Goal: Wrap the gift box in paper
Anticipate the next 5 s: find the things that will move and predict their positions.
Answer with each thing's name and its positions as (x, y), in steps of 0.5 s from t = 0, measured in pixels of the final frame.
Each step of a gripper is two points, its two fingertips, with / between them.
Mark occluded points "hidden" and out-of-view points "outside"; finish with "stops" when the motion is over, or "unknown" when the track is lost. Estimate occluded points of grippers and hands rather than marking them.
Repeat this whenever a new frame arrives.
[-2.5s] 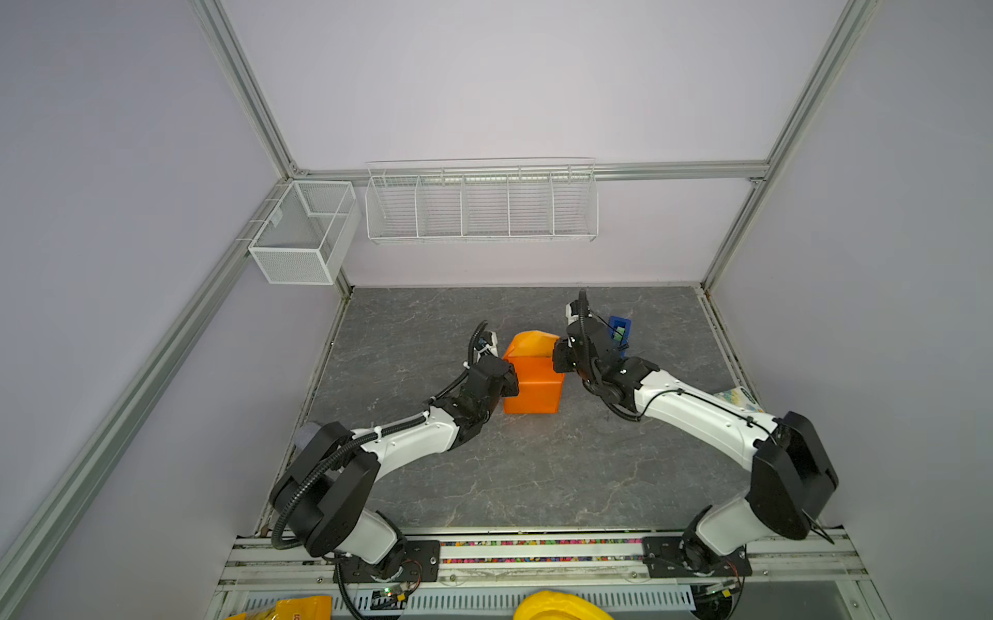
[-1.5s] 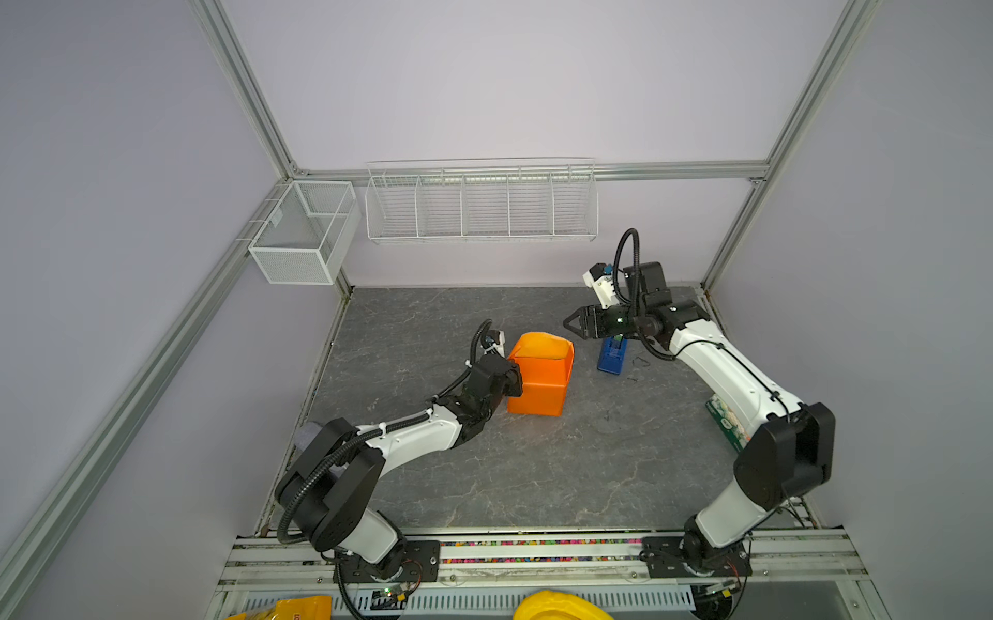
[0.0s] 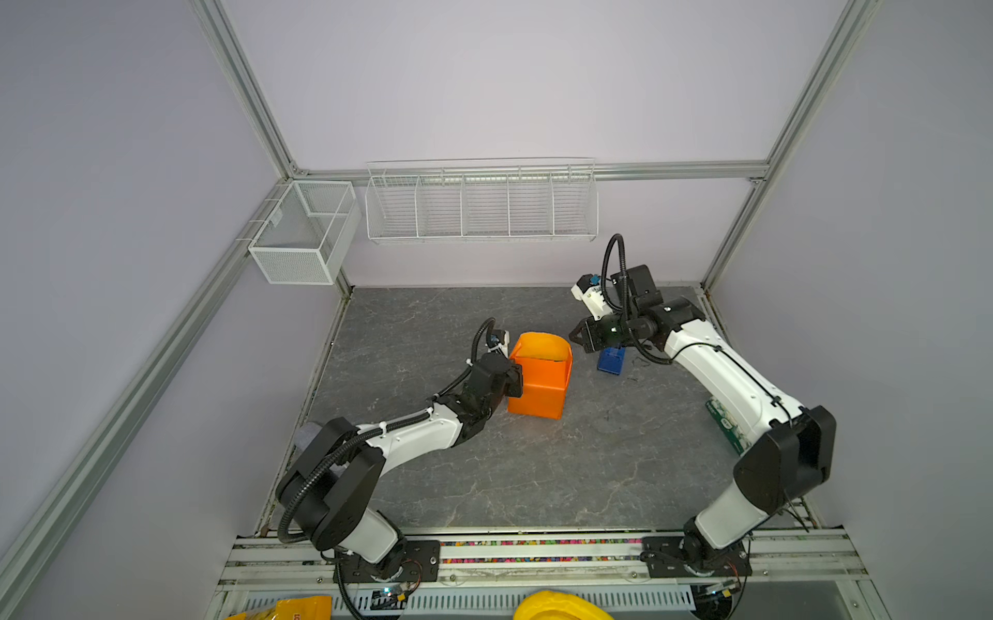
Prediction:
right gripper: (569, 338)/(569, 335) (563, 353)/(563, 349) (557, 367)/(557, 363) (559, 370)/(559, 365) (547, 379)/(547, 374) (536, 384)/(536, 377) stops

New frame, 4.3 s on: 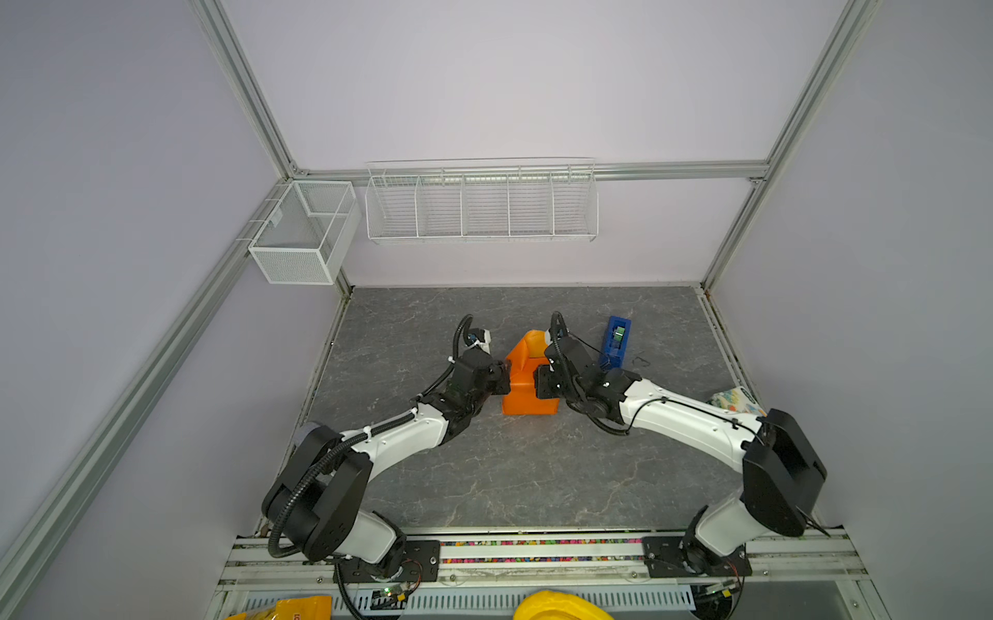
right gripper: (535, 380)/(535, 374) (535, 380)/(535, 374) (537, 380)/(537, 374) (528, 369)/(528, 362) (535, 363)/(535, 357) (544, 362)/(544, 356) (552, 360)/(552, 355) (553, 359)/(553, 354) (545, 359)/(545, 354) stops

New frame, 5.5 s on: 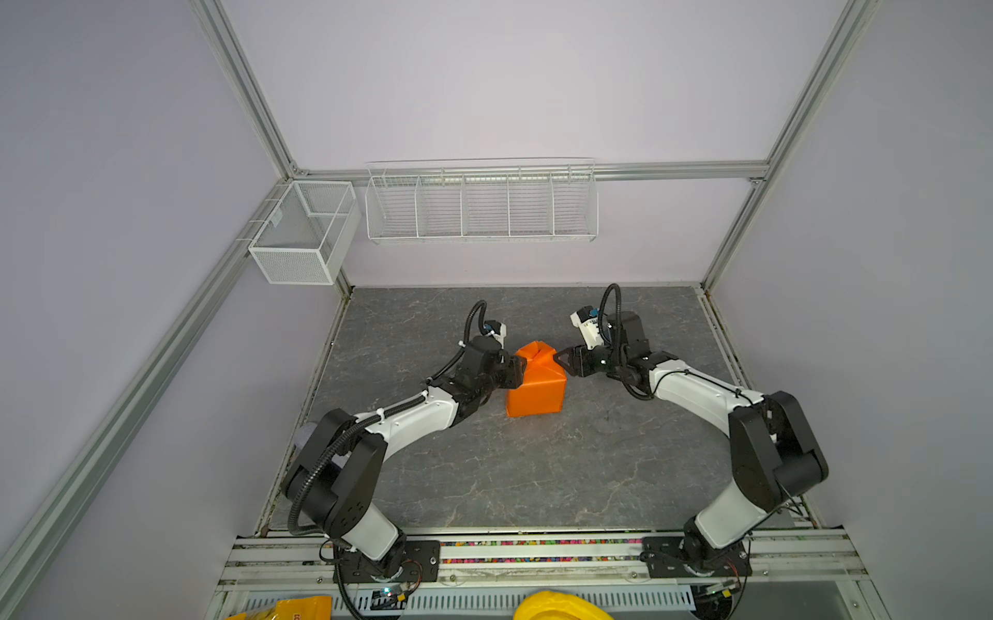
left gripper: (524, 370)/(524, 363) (526, 368)/(526, 361) (526, 367)/(526, 361) (526, 364)/(526, 358) (526, 364)/(526, 358) (526, 364)/(526, 358) (526, 364)/(526, 358) (526, 364)/(526, 358) (524, 374)/(524, 368) (524, 384)/(524, 378) (526, 392)/(526, 386)
right gripper: (554, 360)/(554, 355) (545, 351)/(549, 341) (549, 346)/(555, 333) (545, 352)/(551, 341) (548, 353)/(552, 344) (538, 357)/(545, 346) (536, 355)/(543, 345) (535, 353)/(541, 344) (543, 360)/(549, 352) (550, 367)/(554, 360) (546, 377)/(551, 370)

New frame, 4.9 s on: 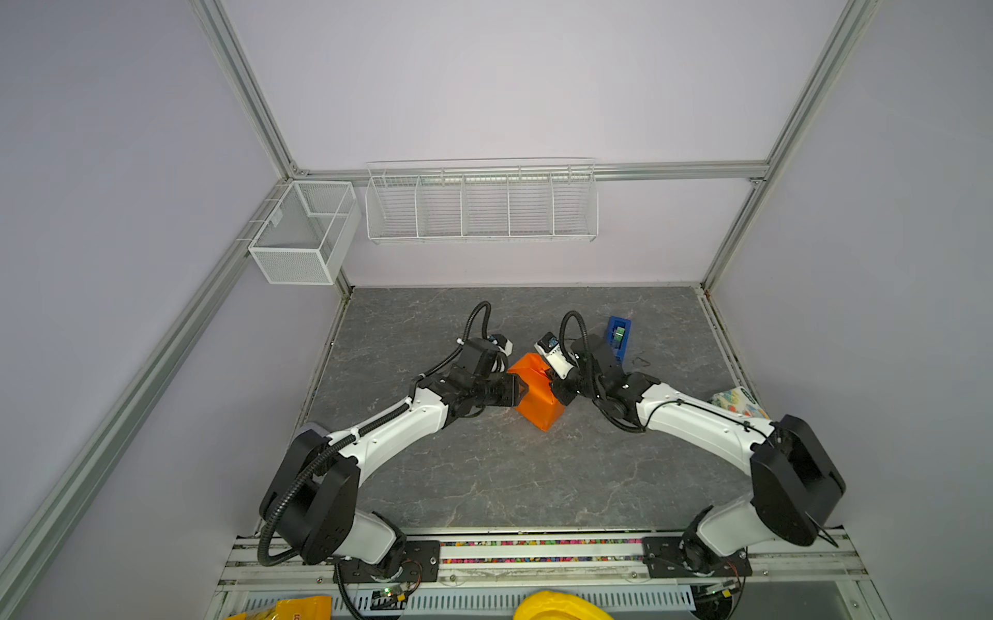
left gripper: (526, 392)/(526, 386) (527, 391)/(527, 386) (526, 378)/(526, 371) (526, 367)/(526, 361) (529, 369)/(529, 363) (529, 369)/(529, 363) (526, 366)/(526, 360) (524, 363)/(524, 357) (524, 359)/(524, 353) (531, 368)/(531, 363) (533, 370)/(533, 366)
right gripper: (548, 377)/(552, 369) (540, 380)/(545, 372) (541, 380)/(545, 372) (541, 380)/(546, 372) (543, 374)/(548, 366) (538, 380)/(543, 372) (536, 383)/(541, 375) (534, 386)/(539, 379) (532, 389)/(537, 381) (528, 393)/(533, 385) (536, 383)/(541, 376)

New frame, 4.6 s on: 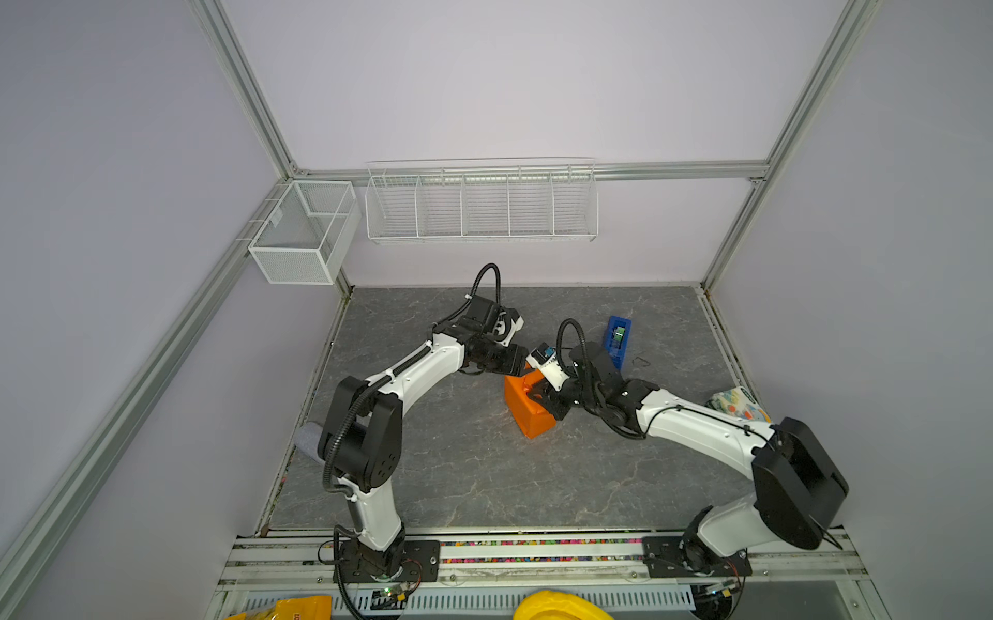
right gripper: (527, 394)/(532, 386) (538, 380)/(543, 374) (544, 393)/(546, 386) (532, 391)/(535, 386) (521, 395)/(524, 390) (516, 419)/(519, 413) (529, 425)/(531, 419) (541, 426)/(543, 421) (528, 425)/(530, 420) (532, 415)/(533, 411) (546, 400)/(547, 395)

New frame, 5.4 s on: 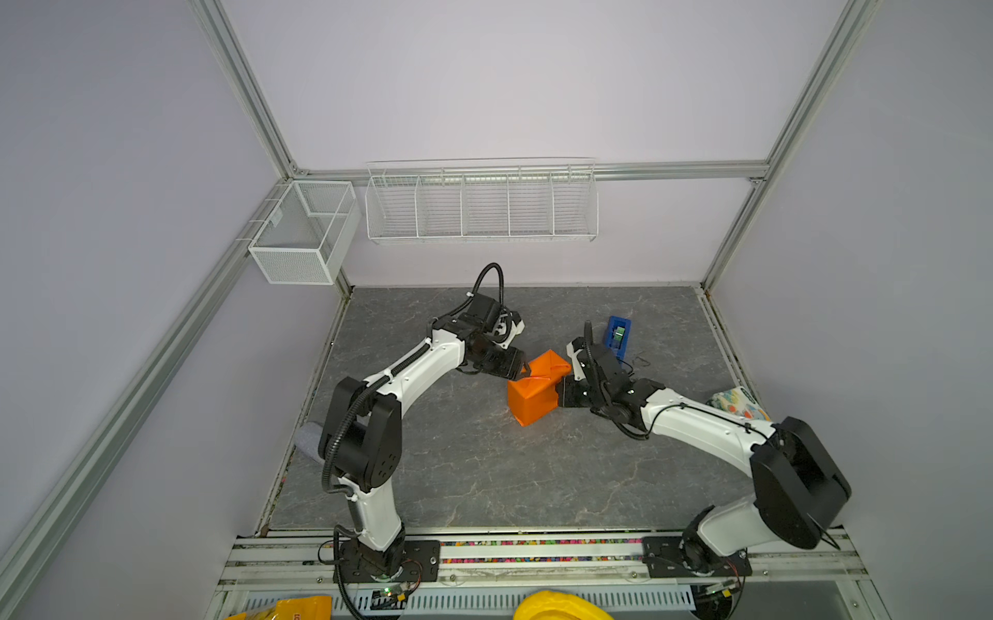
gift box in orange wrapping paper: (538, 388) (534, 384) (534, 386) (532, 385) (525, 386) (498, 394) stops
left gripper: (529, 375)/(531, 370) (531, 378)/(532, 374) (532, 378)/(532, 374) (524, 379)/(524, 374) (512, 376)/(512, 371) (496, 384)/(496, 380) (495, 381)/(495, 378) stops
right gripper: (555, 388)/(557, 383) (551, 372)/(551, 367) (538, 363)/(540, 360) (538, 366)/(539, 363) (531, 370)/(533, 367) (506, 378)/(507, 375) (506, 378)/(507, 375) (507, 378)/(509, 375) (546, 348)/(548, 345) (624, 344)/(620, 331) (624, 354)/(618, 345)

